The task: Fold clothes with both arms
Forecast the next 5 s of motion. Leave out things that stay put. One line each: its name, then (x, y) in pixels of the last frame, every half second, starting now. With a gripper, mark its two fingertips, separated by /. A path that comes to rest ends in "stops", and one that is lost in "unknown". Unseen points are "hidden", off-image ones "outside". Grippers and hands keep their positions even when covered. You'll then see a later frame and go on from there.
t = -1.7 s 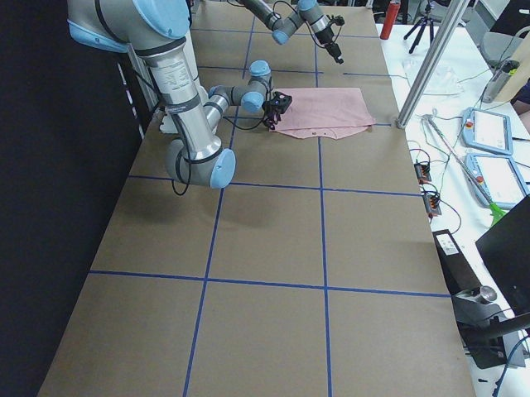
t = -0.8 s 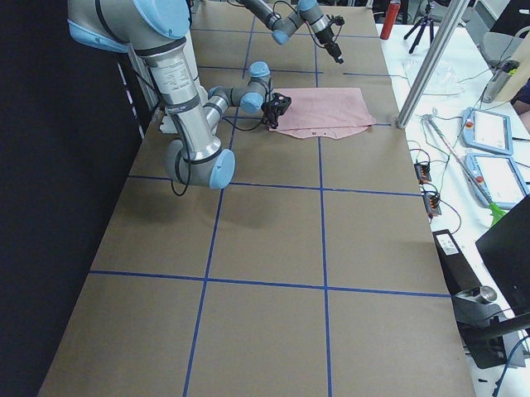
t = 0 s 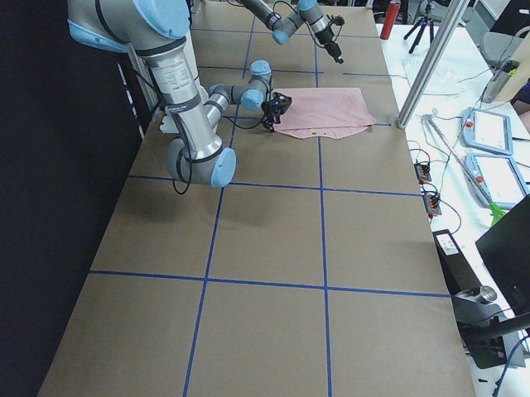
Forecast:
pink shirt: (320, 112) (320, 112) (320, 112) (320, 112) (318, 112) (315, 113) (313, 114) (311, 114) (311, 114) (310, 115) (307, 116)
robot's left gripper: (337, 64)/(341, 65) (337, 64)/(341, 65) (337, 64)/(341, 65) (337, 64)/(341, 65) (336, 63)/(340, 64) (312, 64)/(316, 64) (268, 79)/(275, 80) (254, 87)/(261, 90) (254, 90)/(259, 93) (256, 91)/(257, 92) (254, 81)/(254, 81)
robot's right gripper: (278, 124)/(273, 132) (278, 125)/(273, 132) (278, 125)/(273, 132) (275, 128)/(274, 130) (276, 123)/(275, 124) (271, 118)/(271, 119) (263, 118)/(263, 119) (263, 117)/(262, 117) (263, 116)/(262, 117) (263, 116)/(263, 117) (257, 114)/(257, 115)

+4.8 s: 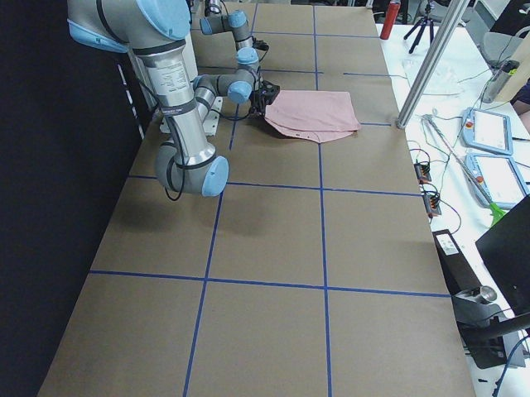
pink shirt: (310, 115) (302, 117) (295, 119) (292, 120) (293, 120) (294, 121) (297, 123) (300, 125) (304, 125) (308, 125) (310, 125)
robot's left gripper: (256, 86)/(256, 87) (247, 64)/(247, 64) (270, 61)/(270, 61) (299, 74)/(299, 74) (305, 75)/(305, 75) (312, 78)/(312, 78) (313, 79)/(313, 79) (325, 81)/(327, 82) (330, 71)/(337, 74) (331, 56)/(335, 61) (334, 19)/(332, 26)
robot's right gripper: (262, 115)/(261, 116) (247, 102)/(246, 103) (280, 96)/(279, 97) (307, 110)/(307, 111) (307, 113)/(306, 114) (310, 114)/(309, 114) (312, 119)/(311, 120) (330, 124)/(330, 125) (350, 124)/(344, 132) (360, 131)/(351, 147) (373, 168)/(370, 189)

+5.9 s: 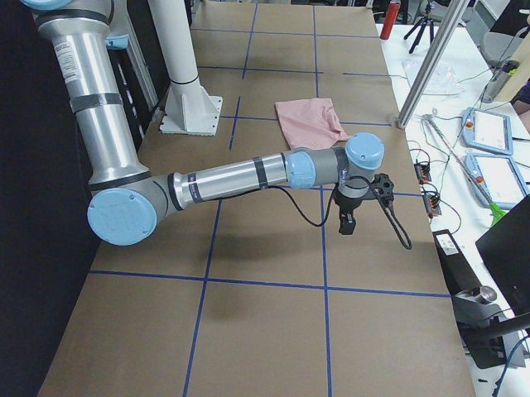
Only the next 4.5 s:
robot's right gripper: (339, 204)/(343, 231) (330, 205)/(334, 231) (325, 204)/(330, 229) (326, 202)/(331, 227) (325, 205)/(329, 230) (324, 207)/(329, 232) (324, 213)/(328, 238) stops

